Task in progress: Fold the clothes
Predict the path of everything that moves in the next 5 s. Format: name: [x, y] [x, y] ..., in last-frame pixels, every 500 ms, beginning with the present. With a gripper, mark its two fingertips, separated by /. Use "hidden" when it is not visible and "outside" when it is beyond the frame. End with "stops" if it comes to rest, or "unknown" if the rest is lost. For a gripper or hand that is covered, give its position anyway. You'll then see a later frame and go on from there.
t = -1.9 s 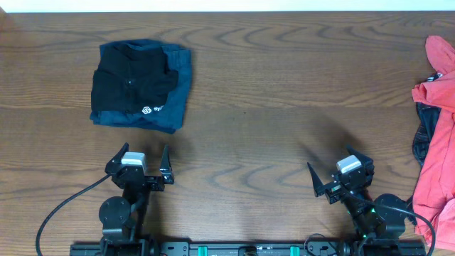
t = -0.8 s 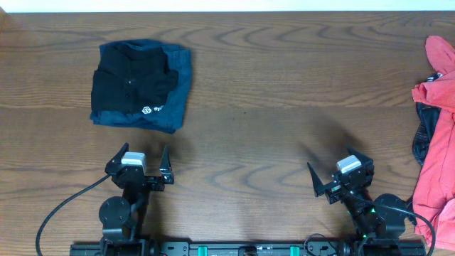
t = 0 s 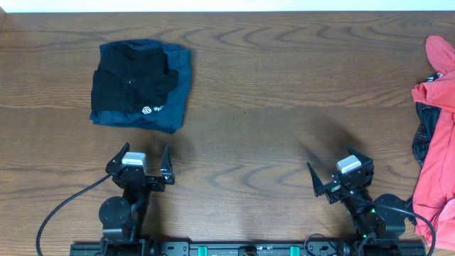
coral red t-shirt: [438, 146] [438, 146] [438, 146] [438, 146] [438, 146] [438, 145] [437, 143] [419, 131] [370, 131] [350, 131] [350, 131]
dark patterned garment: [431, 135] [431, 135] [431, 135] [431, 135] [431, 135] [431, 135] [431, 135] [423, 132] [404, 132] [396, 132] [396, 132]
robot's left gripper: [130, 145]/[167, 148] [141, 146]/[175, 151] [135, 133]/[170, 131] [136, 117]/[171, 113] [136, 118]/[171, 114] [137, 121]/[171, 116] [137, 121]/[171, 117] [131, 119]/[167, 115] [103, 118]/[145, 112] [111, 116]/[150, 110] [184, 113]/[214, 116]
robot's right gripper: [308, 162]/[343, 145] [304, 160]/[340, 136] [306, 124]/[338, 111] [305, 91]/[334, 90] [387, 53]/[418, 69] [412, 73]/[437, 89] [416, 76]/[416, 76] [325, 24]/[325, 24] [194, 103]/[208, 93] [305, 54]/[330, 56] [359, 64]/[377, 75]

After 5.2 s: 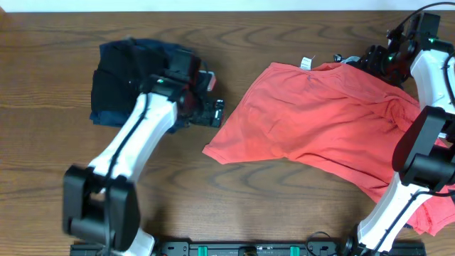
coral red t-shirt: [350, 131] [350, 131] [350, 131] [348, 133] [348, 133] [348, 133] [347, 134] [339, 139] [328, 139] [324, 139] [324, 139]
dark patterned garment: [396, 132] [396, 132] [396, 132] [396, 132] [396, 132] [396, 132] [396, 132] [394, 132] [390, 132] [401, 139] [401, 139]
robot's left gripper: [196, 111]/[225, 117] [219, 109]/[244, 120] [231, 121]/[231, 121] [207, 114]/[208, 114] [210, 103]/[227, 111] [223, 110]/[240, 118] [243, 120]/[244, 121] [210, 119]/[210, 120] [194, 115]/[194, 115] [189, 114]/[190, 115] [182, 112]/[195, 116]
robot's right gripper: [357, 64]/[376, 74] [355, 66]/[374, 76] [356, 65]/[376, 76] [362, 76]/[382, 84] [369, 80]/[379, 84] [363, 78]/[379, 84] [362, 77]/[379, 84] [364, 76]/[372, 79] [396, 88]/[396, 88] outside [385, 71]/[403, 86]

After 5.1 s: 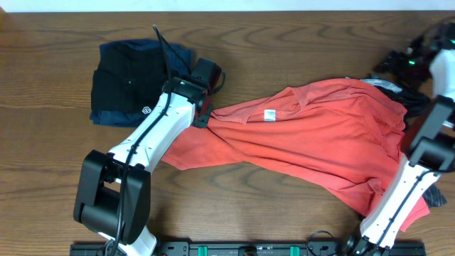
dark patterned garment: [401, 139] [401, 139] [401, 139] [401, 139] [405, 118] [417, 111] [431, 125] [434, 122] [435, 114] [436, 107] [438, 118]
robot's left gripper: [183, 112]/[196, 116] [228, 107]/[246, 114] [244, 124]/[261, 132] stops
robot's right gripper: [373, 68]/[393, 82] [368, 77]/[387, 86] [372, 84]/[392, 95] [369, 91]/[383, 98] [394, 66]/[394, 66] outside outside outside [434, 97]/[450, 116] [432, 131]/[432, 131] outside

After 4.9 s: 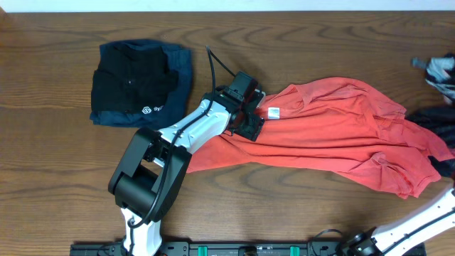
dark patterned garment: [437, 116] [441, 123] [441, 122] [444, 114] [444, 108] stops
robot's left gripper: [244, 123]/[261, 132] [244, 123]/[261, 132] [244, 123]/[261, 132] [244, 122]/[262, 131] [244, 122]/[262, 131] [241, 123]/[261, 132] [229, 104]/[255, 118] [203, 111]/[231, 121] [200, 111]/[228, 121] [183, 105]/[217, 117] [181, 106]/[216, 118]
robot's right gripper: outside outside [435, 118]/[450, 136] outside outside outside [344, 50]/[363, 56] [290, 95]/[301, 96] [300, 105]/[314, 105] [300, 100]/[315, 100] [299, 108]/[300, 108]

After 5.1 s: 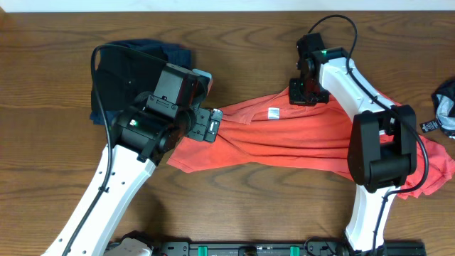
coral red t-shirt: [324, 135] [324, 135] [324, 135] [324, 135] [317, 127] [312, 120] [311, 119] [311, 119] [309, 118] [292, 110] [267, 100]
robot's right gripper: [300, 103]/[300, 103] [300, 110]/[315, 111] [302, 104]/[318, 103] [306, 114]/[309, 114] [305, 60]/[305, 60] [260, 22]/[261, 22] [307, 38]/[335, 48] [370, 69]/[370, 69] [312, 78]/[312, 78] [276, 54]/[276, 54] [224, 60]/[231, 64]

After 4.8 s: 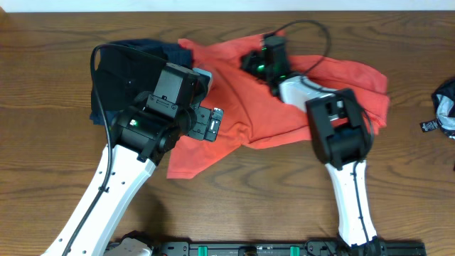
coral red t-shirt: [270, 100] [263, 100] [263, 100] [263, 100] [263, 100] [263, 100] [263, 100] [263, 100] [266, 98] [271, 90] [271, 91]
robot's left gripper: [181, 105]/[217, 117] [182, 104]/[217, 117] [182, 106]/[217, 118] [188, 112]/[221, 122] [187, 120]/[220, 130] [186, 131]/[219, 139] [184, 165]/[215, 161] [190, 169]/[216, 161] [201, 150]/[202, 149] [169, 113]/[170, 113] [158, 110]/[158, 110]
robot's right gripper: [234, 60]/[234, 60] [284, 43]/[296, 51] [324, 84]/[340, 92] [323, 109]/[337, 114] [334, 110]/[334, 110] [339, 108]/[354, 115] [332, 109]/[347, 116] [331, 109]/[346, 116] [332, 110]/[347, 117] [333, 109]/[350, 117] [331, 109]/[351, 116]

